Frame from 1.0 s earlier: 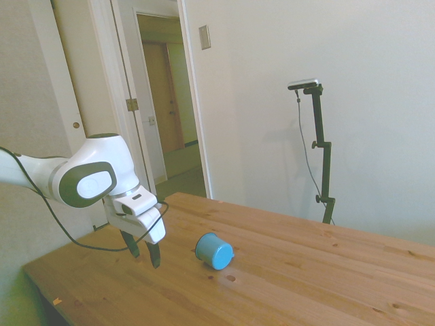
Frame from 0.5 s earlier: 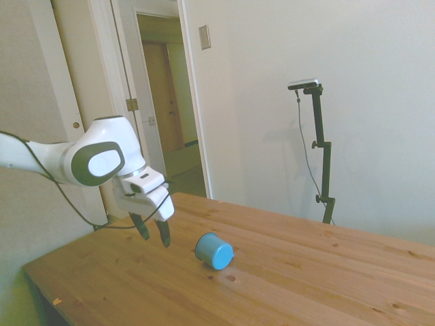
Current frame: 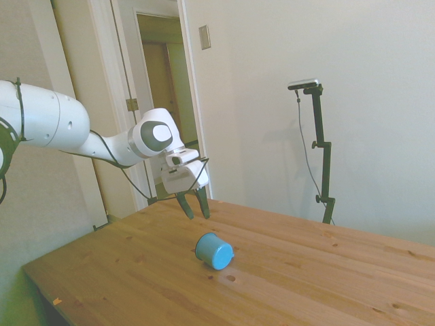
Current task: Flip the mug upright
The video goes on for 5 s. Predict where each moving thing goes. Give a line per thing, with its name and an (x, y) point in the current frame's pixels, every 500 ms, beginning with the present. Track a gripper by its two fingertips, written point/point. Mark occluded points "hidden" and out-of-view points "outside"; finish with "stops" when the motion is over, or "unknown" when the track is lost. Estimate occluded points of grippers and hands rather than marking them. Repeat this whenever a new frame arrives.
blue enamel mug: (214, 251) (214, 251) (214, 251) (214, 251) (214, 251) (214, 251) (215, 251) (212, 247) (211, 240) (212, 227) (211, 220)
gripper: (204, 217)/(189, 217) (208, 218)/(195, 223) (205, 228)/(195, 236) (212, 236)/(205, 245) (217, 238)/(211, 248) (219, 238)/(213, 248) (219, 241)/(215, 248) (218, 243)/(217, 245) (220, 242)/(220, 242) (218, 235)/(218, 235) (219, 224)/(219, 224)

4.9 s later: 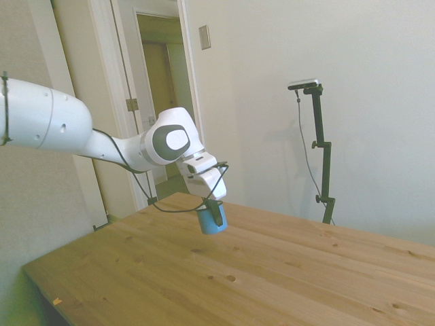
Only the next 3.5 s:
blue enamel mug: (212, 218) (206, 227) (203, 234) (204, 239) stops
gripper: (220, 224)/(220, 224) (214, 235)/(214, 235) (211, 241)/(211, 241) (209, 248)/(209, 248) (208, 249)/(208, 249) (208, 249)/(207, 248) (210, 236)/(205, 230) (191, 230)/(177, 223)

